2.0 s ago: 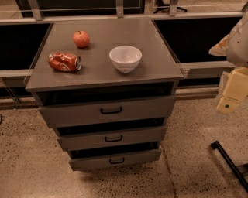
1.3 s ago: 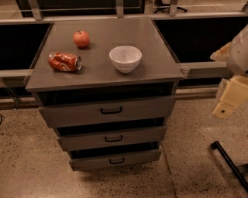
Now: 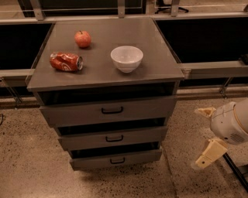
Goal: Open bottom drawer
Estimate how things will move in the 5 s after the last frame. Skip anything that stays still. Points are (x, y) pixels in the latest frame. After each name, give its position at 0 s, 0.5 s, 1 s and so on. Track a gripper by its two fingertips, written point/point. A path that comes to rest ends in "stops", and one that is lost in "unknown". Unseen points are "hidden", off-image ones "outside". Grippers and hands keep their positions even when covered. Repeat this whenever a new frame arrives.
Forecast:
robot gripper: (195, 111)/(193, 167) (154, 120)/(154, 174) (139, 124)/(140, 176) (138, 125)/(138, 175) (140, 138)/(142, 183) (140, 135)/(143, 181) (138, 136)/(142, 180) (133, 142)/(141, 181) (131, 149)/(141, 187) (130, 151)/(139, 187) (127, 152)/(139, 186)

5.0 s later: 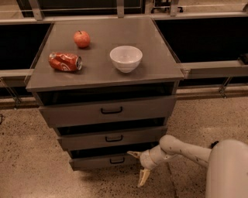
grey bottom drawer with black handle: (115, 158) (115, 158) (115, 158) (115, 158) (115, 158) (116, 159) (116, 162) (117, 165) (117, 166) stops
robot gripper: (127, 152)/(139, 186) (131, 150)/(141, 183) (133, 147)/(141, 179) (135, 146)/(143, 176) (136, 148)/(142, 173) (137, 152)/(141, 172) (138, 158)/(141, 175) (138, 164)/(143, 183) (138, 167)/(148, 192) (137, 167)/(151, 196) (134, 157)/(145, 189)

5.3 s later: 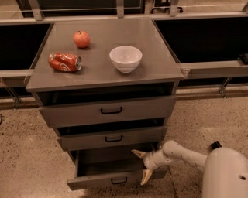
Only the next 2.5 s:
grey bottom drawer with black handle: (117, 167) (117, 167) (117, 167) (118, 169) (118, 172) (118, 173)
robot gripper: (132, 150)/(142, 184) (131, 160)/(139, 184) (131, 169)/(136, 184) (133, 174)/(136, 186) (137, 179)/(139, 189) (137, 180)/(149, 196)

